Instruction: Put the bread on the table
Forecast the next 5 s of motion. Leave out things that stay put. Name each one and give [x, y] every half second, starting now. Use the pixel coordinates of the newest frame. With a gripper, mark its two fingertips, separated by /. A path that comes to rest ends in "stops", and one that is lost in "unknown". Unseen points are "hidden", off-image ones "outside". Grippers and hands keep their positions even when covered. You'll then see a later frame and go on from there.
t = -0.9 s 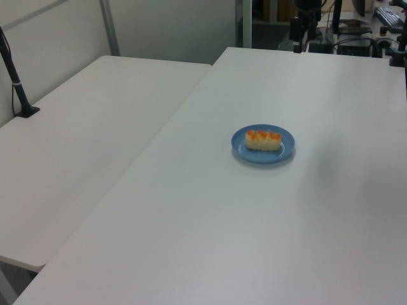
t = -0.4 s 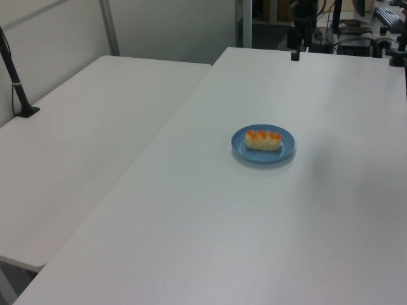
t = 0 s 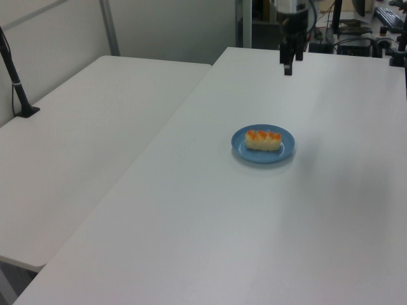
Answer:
yellow bread with orange top: [263, 140] [263, 140] [264, 138] [284, 123] [318, 112] [331, 119] [330, 127] stops
gripper: [298, 61]/[288, 74] [272, 112]/[264, 127] [265, 132]/[260, 145] [281, 113]/[278, 121] [325, 111]/[323, 118] [329, 116]/[328, 124] [331, 111]/[330, 127] [305, 68]/[298, 81] [297, 68]/[285, 82] stops

